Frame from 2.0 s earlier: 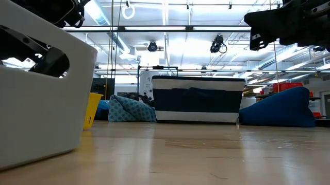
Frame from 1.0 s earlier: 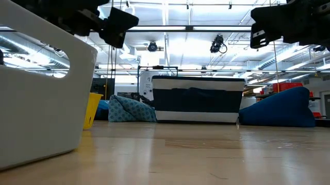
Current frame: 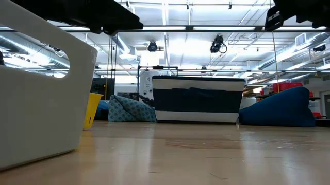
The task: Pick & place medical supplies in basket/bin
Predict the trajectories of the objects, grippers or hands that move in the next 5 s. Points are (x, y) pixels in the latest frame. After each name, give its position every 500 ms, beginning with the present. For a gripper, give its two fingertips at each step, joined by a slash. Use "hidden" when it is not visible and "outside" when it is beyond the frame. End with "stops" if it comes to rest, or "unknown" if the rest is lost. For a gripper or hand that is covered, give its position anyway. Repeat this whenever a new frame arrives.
robot's left gripper: (143, 25)/(138, 19) (135, 15)/(130, 4) (124, 10)/outside (124, 18)/(120, 11) (125, 21)/(123, 16) (125, 22)/(124, 18) (125, 23)/(124, 18) (125, 23)/(123, 18) (125, 25)/(123, 20) (125, 23)/(121, 17) (125, 23)/(121, 16)
robot's right gripper: outside outside (258, 13)/(257, 15) (252, 23)/(251, 24) (251, 53)/(249, 55) (261, 78)/(257, 84) (283, 84)/(280, 84) (279, 100)/(283, 95) (274, 87)/(277, 84) (293, 83)/(292, 79) (277, 95)/(278, 91)

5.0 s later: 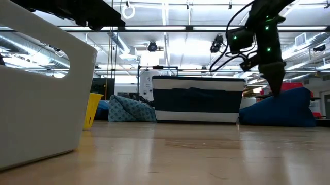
navy and white striped fabric basket: (197, 100) (199, 99) (197, 87) (194, 90) (189, 95) (186, 96) stops
dark blue folded garment with white ties: (281, 109) (280, 110) (281, 110) (282, 107) (284, 102) (278, 89) (265, 73) (216, 57) (168, 28) (172, 14) (191, 51)
robot's right gripper: (277, 95)/(278, 91) (267, 113)/(268, 110) (267, 122)/(268, 118) (275, 120)/(275, 120) (269, 97)/(269, 97) (285, 80)/(284, 81) (311, 27)/(309, 30) outside outside outside (199, 36)/(199, 36)

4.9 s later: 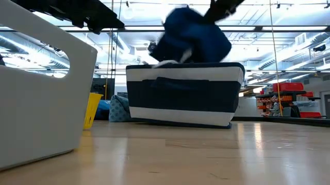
navy and white striped fabric basket: (185, 96) (184, 96) (184, 96) (184, 96) (184, 96) (197, 96) (222, 96) (242, 96) stops
dark blue folded garment with white ties: (191, 41) (193, 71) hidden hidden hidden hidden hidden hidden hidden hidden hidden
robot's left gripper: (124, 25)/(117, 17) (124, 24)/(117, 16) (124, 25)/(117, 17) (124, 23)/(118, 11) (125, 24)/(120, 11) (125, 23)/(120, 10) (125, 23)/(120, 10) (130, 29)/(131, 19) (128, 40)/(133, 32) (132, 36)/(132, 25) (139, 55)/(142, 48)
robot's right gripper: (198, 25)/(198, 25) (196, 75)/(196, 75) (188, 73)/(191, 71) (189, 62)/(191, 61) (194, 65)/(194, 65) (225, 83)/(225, 83) (266, 84)/(266, 84) (229, 62)/(229, 62) outside outside outside

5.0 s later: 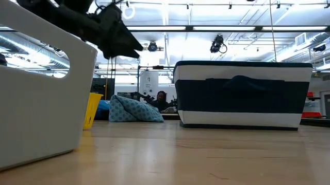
teal patterned folded gown: (134, 110) (134, 110) (134, 110) (134, 110) (136, 109) (141, 105) (145, 102) (154, 84) (175, 57) (209, 41) (223, 53)
robot's left gripper: (139, 55)/(142, 48) (144, 58)/(149, 51) (141, 78)/(145, 77) (140, 91)/(140, 96) (133, 103)/(132, 114) (130, 109)/(131, 116) (137, 99)/(137, 101) (155, 68)/(155, 69) (168, 40)/(169, 41) (201, 17)/(202, 17) (211, 50)/(212, 51)
robot's right gripper: outside outside (280, 3)/(279, 4) (279, 8)/(279, 8) (278, 11)/(277, 12) (278, 11)/(277, 12) (276, 12)/(275, 13) (276, 12)/(275, 13) (275, 13)/(274, 13) (278, 15)/(277, 15) outside

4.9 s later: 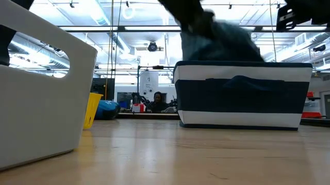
teal patterned folded gown: (222, 50) (228, 64) (230, 69) stops
robot's left gripper: (210, 37)/(211, 38) (220, 69)/(222, 70) (222, 59)/(229, 62) (206, 10)/(210, 5) outside (135, 17)/(133, 6) (120, 42)/(117, 33) (111, 44)/(104, 33) (105, 49)/(100, 35) (105, 57)/(103, 44) (105, 59)/(102, 47)
robot's right gripper: outside outside outside outside outside outside outside outside (315, 9)/(314, 10) (322, 15)/(322, 15) (269, 42)/(269, 42)

